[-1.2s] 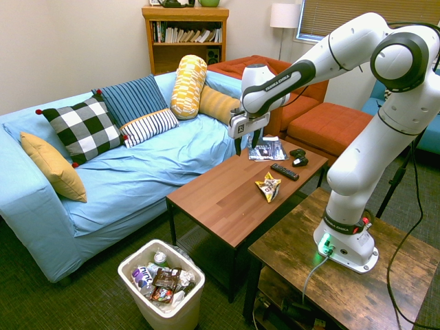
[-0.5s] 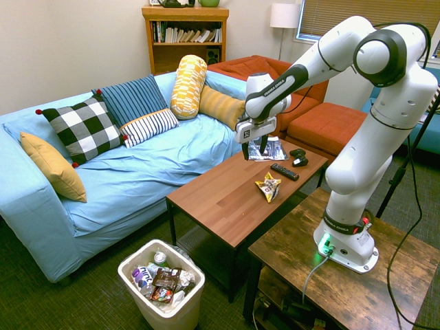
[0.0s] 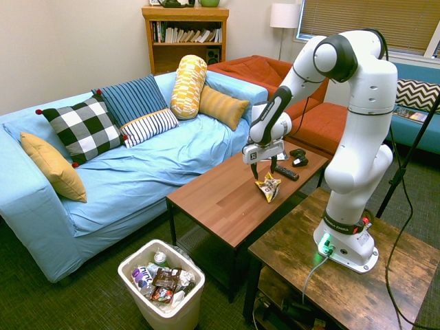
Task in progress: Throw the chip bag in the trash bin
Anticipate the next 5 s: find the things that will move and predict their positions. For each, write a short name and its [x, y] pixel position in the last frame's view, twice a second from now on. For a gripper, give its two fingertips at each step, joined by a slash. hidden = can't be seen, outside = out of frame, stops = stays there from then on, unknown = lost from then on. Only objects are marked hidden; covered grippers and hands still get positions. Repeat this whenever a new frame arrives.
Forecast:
yellow chip bag: [269, 187] [269, 187] [269, 186] [270, 186] [272, 185] [275, 184] [275, 176] [258, 168] [228, 180] [200, 212] [179, 242]
robot gripper: [256, 179]/[272, 173] [258, 183]/[273, 177] [259, 186]/[274, 182] [261, 189]/[275, 186] [267, 190]/[274, 187] [270, 188]/[274, 187] [270, 178]/[273, 178] [254, 171]/[256, 170] [222, 183]/[224, 182] [192, 217]/[195, 216] [172, 250]/[174, 248]

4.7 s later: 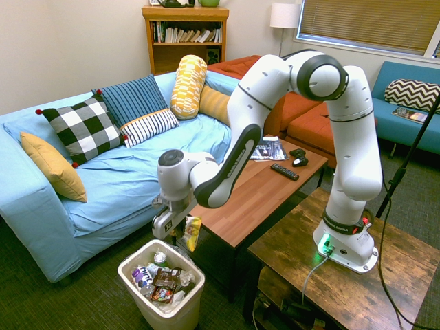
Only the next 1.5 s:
yellow chip bag: [186, 231] [173, 252] [171, 261] [175, 280]
robot gripper: [178, 239]/[180, 237] [166, 260]/[168, 258] [159, 267]/[166, 261] [153, 272]/[167, 256]

